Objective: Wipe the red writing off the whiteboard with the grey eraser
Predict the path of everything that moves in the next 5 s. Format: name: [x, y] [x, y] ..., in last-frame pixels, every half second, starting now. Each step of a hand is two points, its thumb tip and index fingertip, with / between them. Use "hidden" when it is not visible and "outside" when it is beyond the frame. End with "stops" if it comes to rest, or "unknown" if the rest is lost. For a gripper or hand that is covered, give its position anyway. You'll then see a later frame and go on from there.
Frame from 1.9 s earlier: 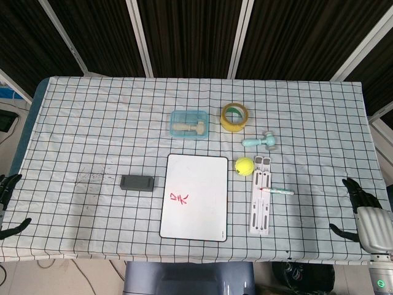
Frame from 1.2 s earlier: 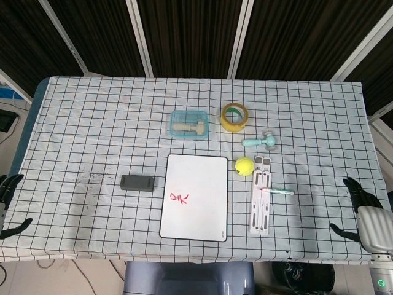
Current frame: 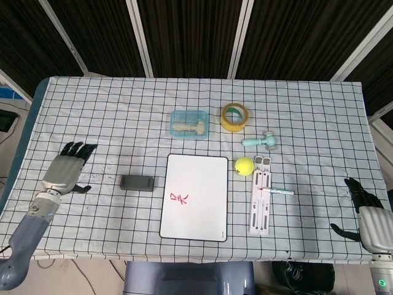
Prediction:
grey eraser: [137, 183] [137, 183] [137, 183] [137, 183] [137, 183] [137, 183] [140, 183] [147, 178] [173, 179] [180, 183] [183, 187]
left robot hand: [90, 187]/[97, 145] [117, 194]/[131, 156] [125, 195]/[141, 162] [130, 194]/[142, 170] [131, 193]/[144, 170] [131, 192]/[143, 169] [133, 191]/[145, 169] [139, 187]/[152, 165] [165, 187]/[179, 166] [173, 191]/[188, 170] [176, 194]/[192, 175]

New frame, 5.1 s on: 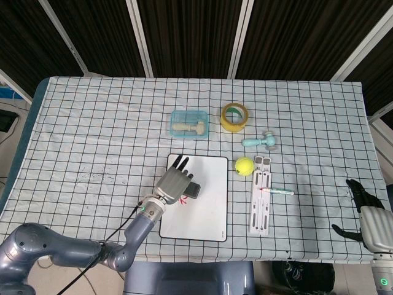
grey eraser: [184, 187] [183, 194] [183, 200] [187, 201] [184, 187] [177, 173] [138, 156] [116, 165] [119, 173] stops
left robot hand: [176, 194]/[192, 176] [175, 200]/[191, 183] [175, 206]/[192, 189] [179, 206]/[197, 190] [177, 194]/[194, 176] [169, 181]/[185, 161] [131, 166]/[144, 143] [111, 176]/[122, 152] [111, 184]/[123, 161] [94, 193]/[107, 162] [77, 202]/[92, 162]

